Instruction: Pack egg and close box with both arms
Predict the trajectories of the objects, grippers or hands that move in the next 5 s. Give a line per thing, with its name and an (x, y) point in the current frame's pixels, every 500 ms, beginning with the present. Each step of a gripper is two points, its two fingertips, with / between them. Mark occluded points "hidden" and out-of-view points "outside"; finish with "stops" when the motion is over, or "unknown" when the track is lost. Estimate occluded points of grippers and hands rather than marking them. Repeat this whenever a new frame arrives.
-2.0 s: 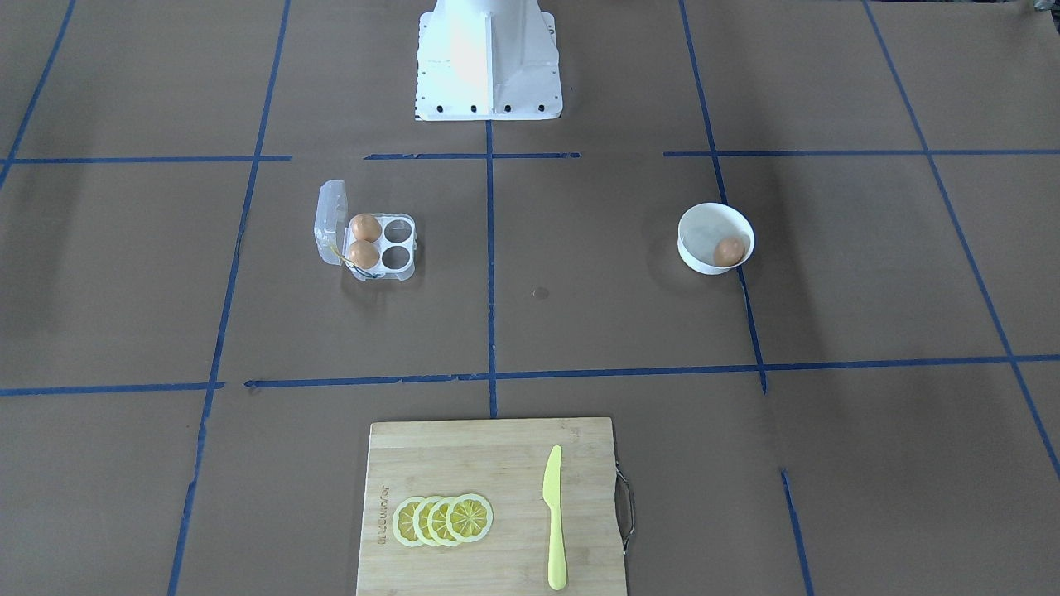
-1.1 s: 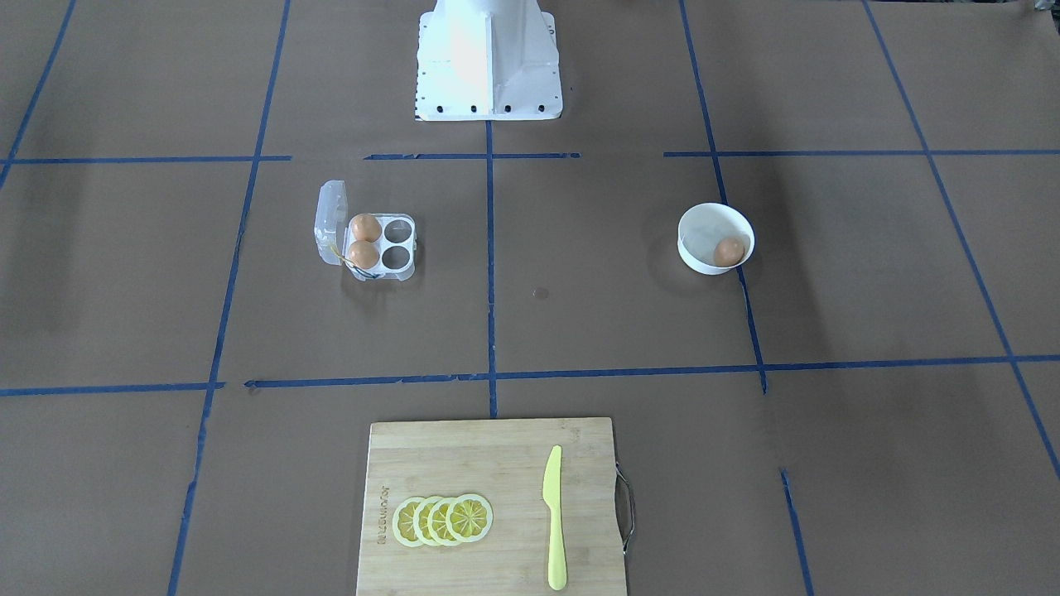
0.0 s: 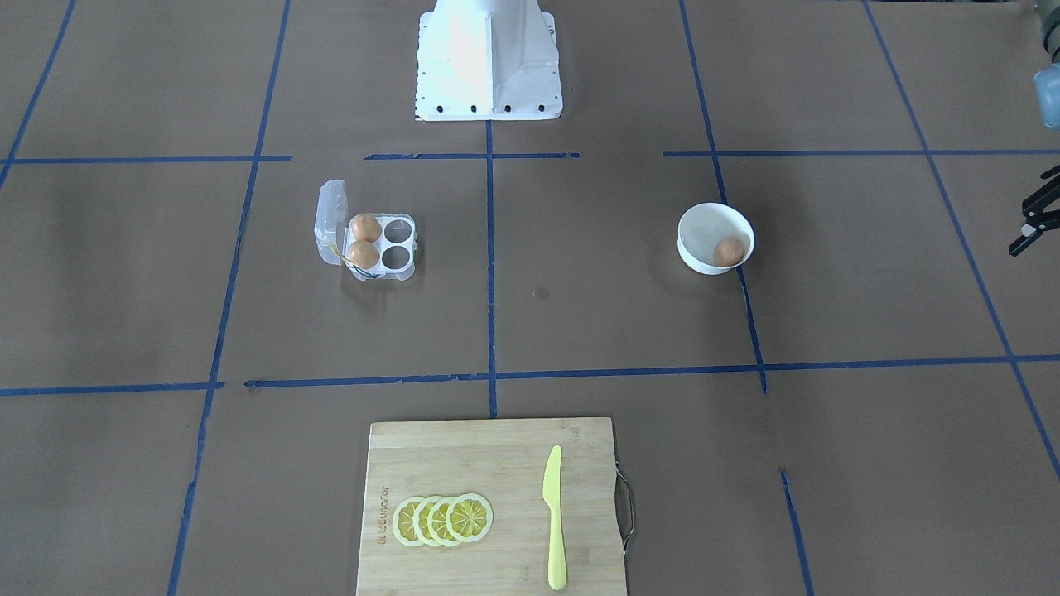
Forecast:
robot's left gripper: outside/(1016, 255) (960, 266)/(903, 218) (821, 252)/(769, 216) (775, 258)/(727, 238) (737, 242)/(700, 226) (734, 242)/(699, 228) (738, 247)/(703, 233) (740, 252)/(705, 238) (736, 255)/(701, 241) stops

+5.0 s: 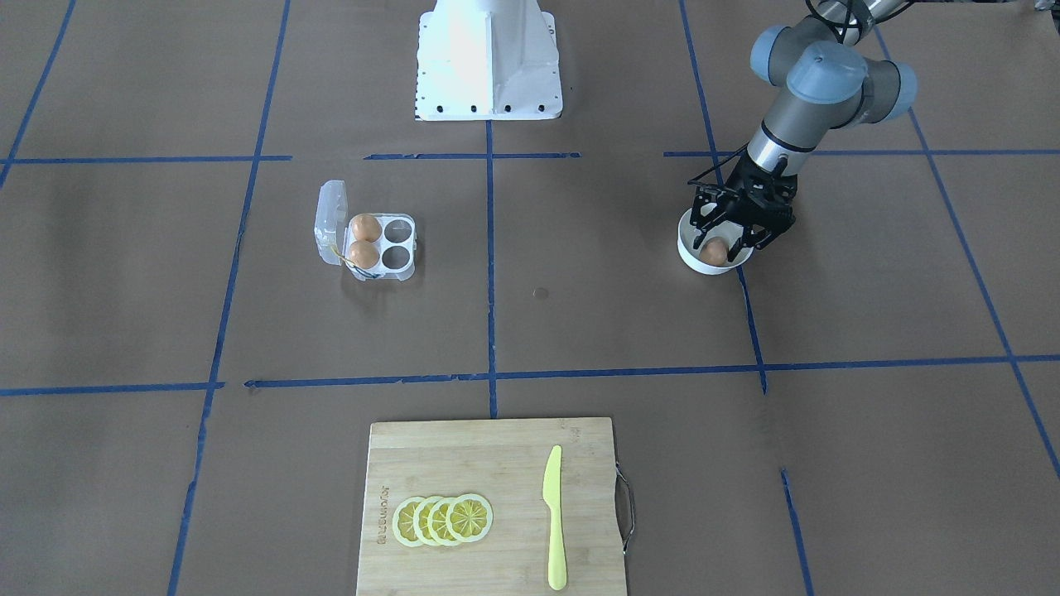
brown egg: (714, 250) (713, 251) (722, 245) (677, 235) (585, 228) (492, 222) (438, 218) (413, 218) (388, 217) stops
robot's left gripper: (729, 259)/(697, 247) (726, 259)/(700, 249) (736, 251)/(710, 240) (705, 247)/(680, 230) (602, 261)/(577, 237) (507, 236)/(484, 213) (426, 235)/(409, 213) (396, 233)/(382, 212) stops

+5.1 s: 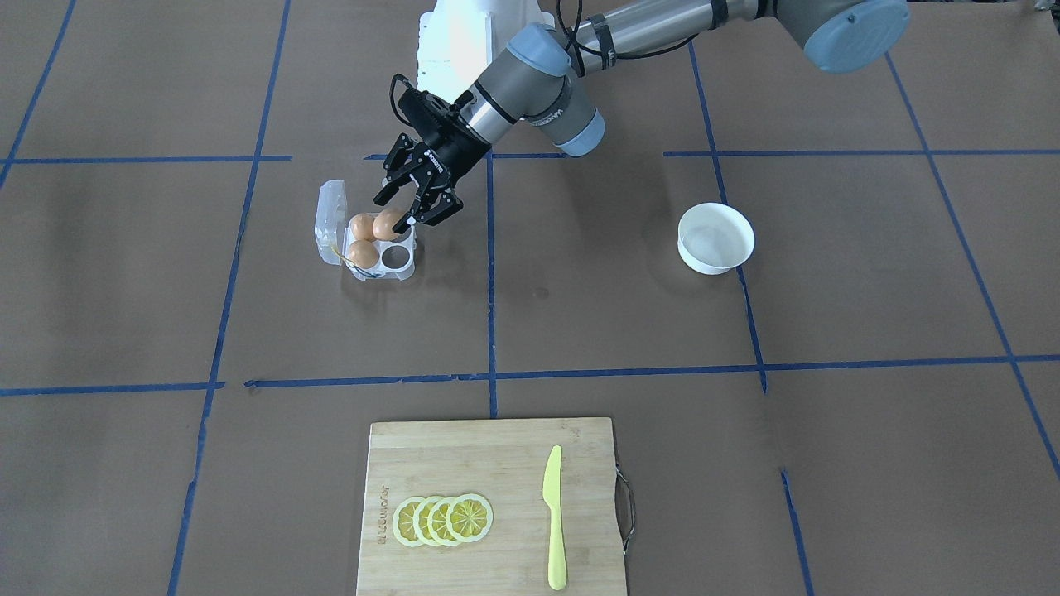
robot's left gripper: (395, 230)/(379, 205) (397, 232)/(378, 202) (396, 230)/(372, 194) (440, 248)/(396, 201) (608, 281)/(549, 246) (877, 319)/(802, 289) outside/(1043, 269) outside outside stops
robot's right gripper: outside outside outside outside outside outside outside outside (68, 252)/outside (233, 239)/(175, 243) (350, 217)/(297, 223)

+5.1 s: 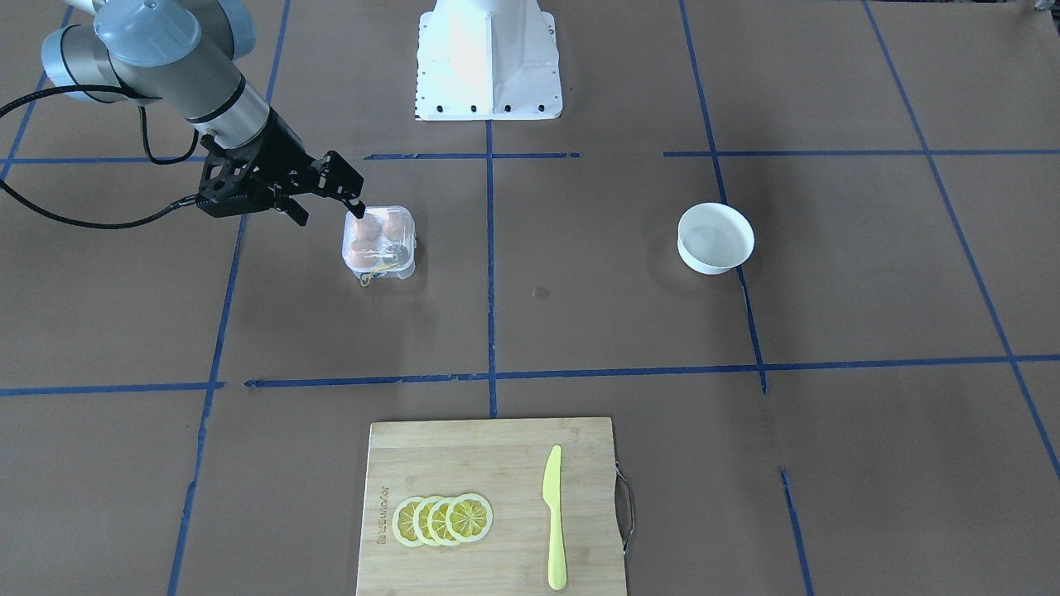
robot's right gripper: (361, 214)/(308, 221) (299, 248)/(239, 247) (146, 272)/(69, 276) outside outside outside outside stops

